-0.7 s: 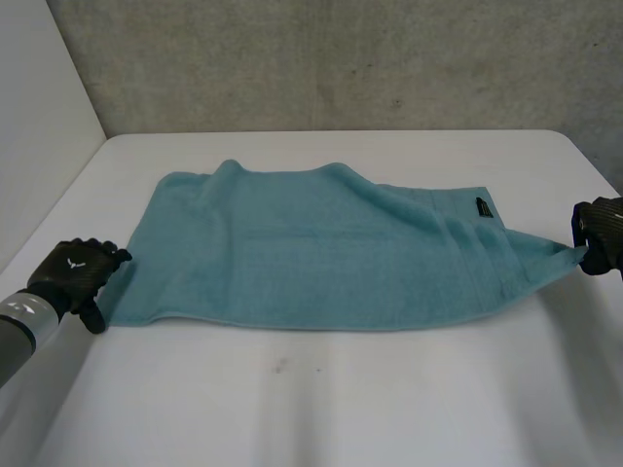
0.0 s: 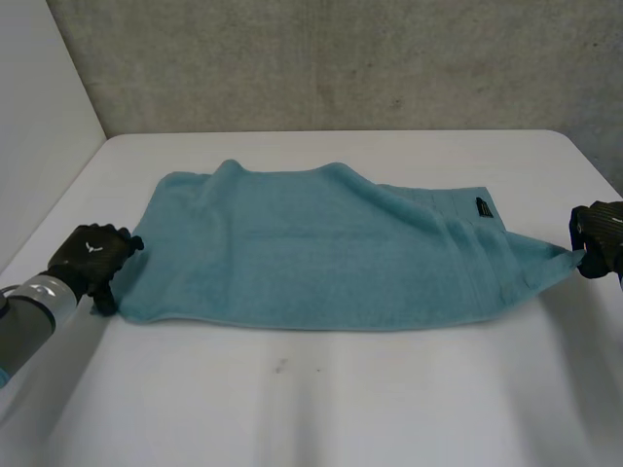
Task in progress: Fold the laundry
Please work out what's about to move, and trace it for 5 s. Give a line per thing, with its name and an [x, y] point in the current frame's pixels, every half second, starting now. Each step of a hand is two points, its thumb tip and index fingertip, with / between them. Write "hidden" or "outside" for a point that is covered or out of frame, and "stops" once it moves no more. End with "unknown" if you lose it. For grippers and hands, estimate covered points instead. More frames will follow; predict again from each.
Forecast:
teal towel: [319, 253] [318, 254] [318, 260] [319, 272] [316, 241] [319, 242] [319, 242] [384, 252] [405, 255] [358, 254] [329, 257]
left robot hand: [110, 311]/[140, 243] [79, 292]/[99, 250] [53, 281]/[65, 260] [59, 283]/[71, 262] [103, 206]/[111, 177] [114, 200]/[126, 123] [165, 271]/[174, 186] [162, 275]/[171, 189] [159, 276]/[167, 190] [158, 276]/[165, 190] [178, 275]/[191, 189]
right robot hand: [583, 270]/[578, 249] [591, 284]/[583, 264] [599, 296]/[588, 277] [594, 283]/[582, 263] [557, 217]/[553, 190] [554, 195]/[561, 121] [538, 296]/[529, 243] outside outside [344, 205]/[325, 170] [304, 284]/[279, 223]

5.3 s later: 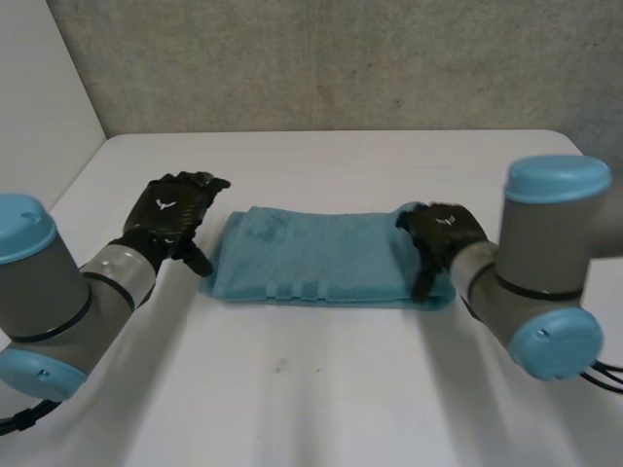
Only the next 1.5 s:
teal towel: [329, 257] [344, 260] [300, 255] [301, 263]
left robot hand: [207, 271]/[228, 184] [223, 244]/[236, 154] [207, 221]/[214, 125] [250, 278]/[252, 198]
right robot hand: [418, 298]/[400, 224] [473, 283]/[465, 257] [278, 261]/[255, 222] [326, 279]/[309, 218]

